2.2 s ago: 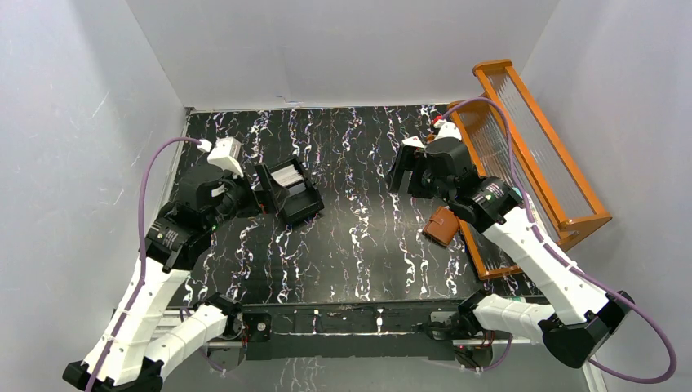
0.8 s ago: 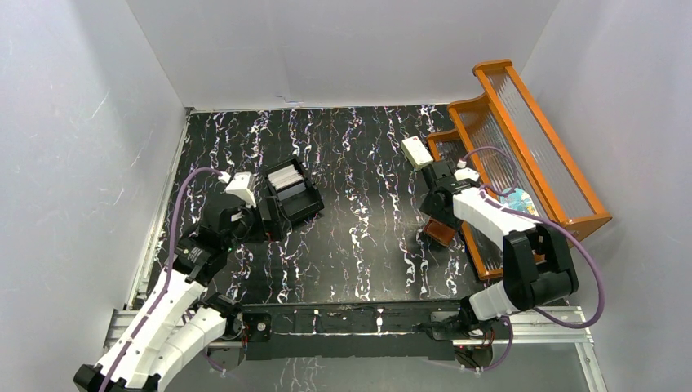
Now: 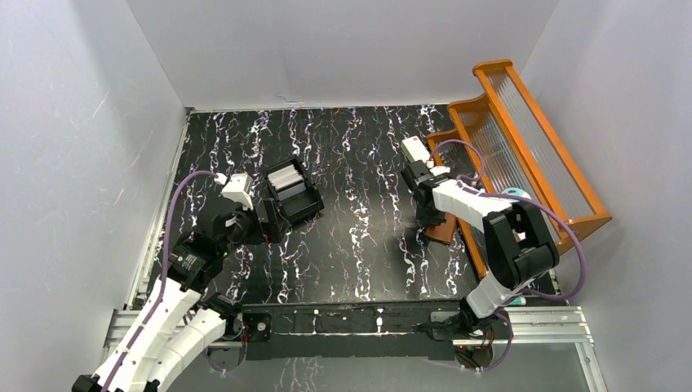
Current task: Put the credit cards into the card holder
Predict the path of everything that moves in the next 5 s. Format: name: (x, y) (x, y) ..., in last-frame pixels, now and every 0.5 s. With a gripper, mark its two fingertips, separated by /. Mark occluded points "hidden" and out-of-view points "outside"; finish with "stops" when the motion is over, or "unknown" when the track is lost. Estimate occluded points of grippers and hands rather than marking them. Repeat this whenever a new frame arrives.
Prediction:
brown leather card holder: (441, 226) (387, 235) (349, 250) (346, 261) (346, 261) (346, 261) (344, 262) (334, 264) (324, 267) (316, 269) (314, 268)
robot's left gripper: (256, 221)/(288, 221) (257, 220)/(288, 221) (257, 221)/(288, 222) (258, 222)/(289, 222) (257, 221)/(287, 221) (256, 220)/(287, 221) (256, 220)/(286, 221) (258, 221)/(287, 221) (275, 236)/(299, 231) (289, 251)/(309, 243) (292, 257)/(309, 249)
robot's right gripper: (432, 224)/(433, 224) (376, 231)/(376, 231) (355, 259)/(356, 259) (364, 243)/(375, 243) (351, 255)/(361, 254) (344, 259)/(355, 256) (351, 257)/(351, 257) (345, 259)/(345, 259) (333, 261)/(333, 261) (320, 256)/(320, 256) (323, 256)/(323, 256)

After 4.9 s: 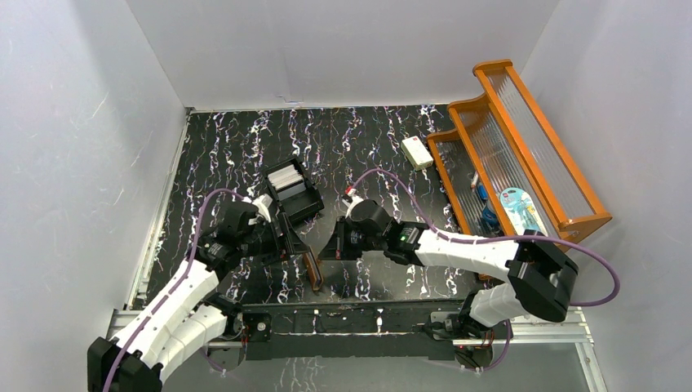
brown leather card holder: (313, 269) (317, 267) (321, 265) (320, 266) (320, 266) (326, 265) stops
robot's left gripper: (290, 256)/(308, 248) (296, 261)/(312, 253) (299, 261)/(313, 254) (302, 258)/(318, 249) (303, 259)/(317, 252) (310, 255)/(311, 255) (310, 254)/(311, 253) (310, 255)/(311, 254) stops
robot's right gripper: (320, 256)/(320, 256) (323, 255)/(323, 255) (327, 257)/(327, 257) (327, 258)/(327, 258) (327, 258)/(327, 258) (344, 260)/(348, 260) (335, 248)/(351, 249) (330, 263)/(345, 262) (338, 269)/(348, 269) (332, 268)/(342, 268) (334, 260)/(335, 260)

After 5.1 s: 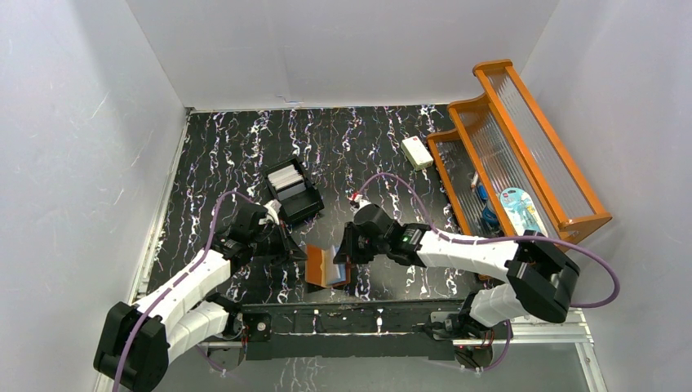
robot's right gripper: (335, 260)/(335, 260) (336, 258)/(345, 258) (333, 260)/(343, 260) (314, 260)/(320, 259) (321, 262)/(331, 262) (335, 260)/(347, 260) (338, 261)/(352, 261) (331, 263)/(345, 263) (314, 260)/(323, 260) (315, 270)/(319, 270) (320, 266)/(326, 266)

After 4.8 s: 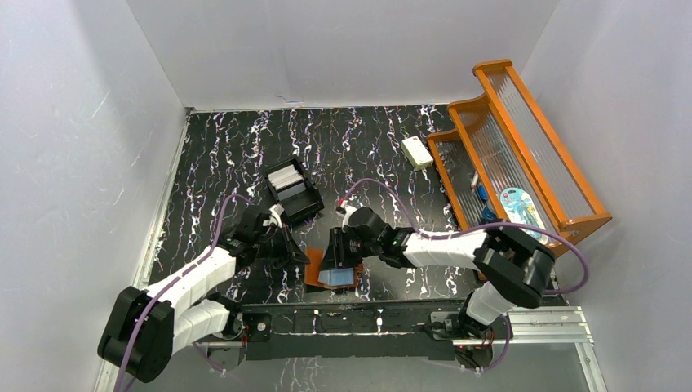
robot's left gripper: (308, 260)/(309, 260) (307, 261)/(308, 261) (297, 252)/(307, 246) (278, 213)/(290, 208) (277, 191)/(291, 195) (279, 181)/(297, 195) (280, 174)/(294, 190) (285, 177)/(296, 192) (284, 175)/(291, 187) (282, 174)/(288, 182) (281, 169)/(290, 182)
robot's right gripper: (320, 266)/(326, 266) (330, 265)/(335, 264) (332, 261)/(346, 260) (327, 262)/(342, 262) (318, 261)/(334, 262) stops

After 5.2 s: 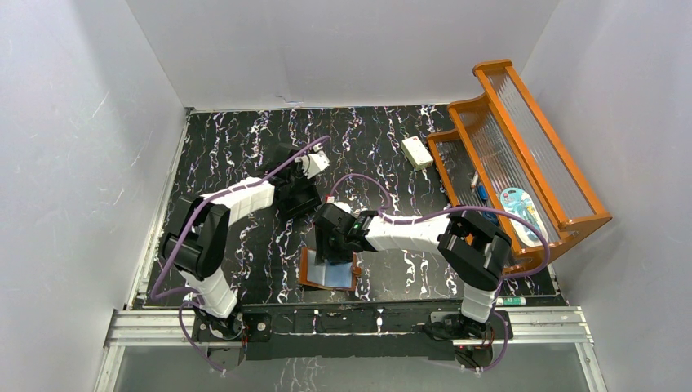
black box of cards: (292, 187) (292, 186) (291, 180) (291, 180) (290, 179) (289, 178) (285, 172) (285, 172) (287, 174) (287, 174) (310, 186)
robot's left gripper: (281, 169)/(291, 183) (284, 172)/(288, 178) (283, 170)/(286, 174) (284, 169)/(284, 170) (281, 164)/(290, 177) (280, 166)/(285, 174) (282, 165)/(284, 168) (279, 159)/(282, 163) (255, 149)/(271, 152) (263, 186)/(274, 185) (294, 197)/(300, 197)

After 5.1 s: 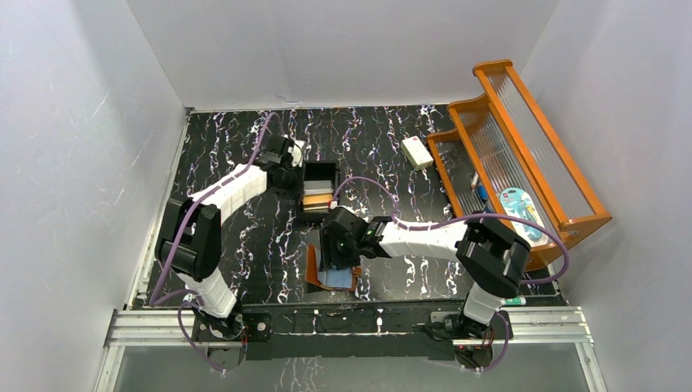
black box of cards: (318, 191) (327, 196) (328, 197) (328, 197) (328, 197) (328, 197) (328, 197) (329, 198) (331, 198) (348, 214) (363, 228)
robot's left gripper: (296, 198)/(302, 198) (295, 205)/(315, 205) (295, 255)/(313, 250) (308, 262)/(312, 261) (311, 258)/(313, 258) (309, 261)/(311, 260) (308, 261)/(311, 260) (308, 260)/(311, 260) (309, 259)/(312, 258) (313, 256)/(315, 255) (318, 252)/(320, 252)
robot's right gripper: (321, 268)/(336, 267) (317, 267)/(332, 266) (315, 266)/(329, 266) (317, 265)/(331, 265) (327, 204)/(344, 196) (326, 202)/(333, 184) (334, 190)/(341, 173) (342, 179)/(357, 175) (353, 191)/(359, 191) (365, 201)/(368, 202) (381, 229)/(386, 232)

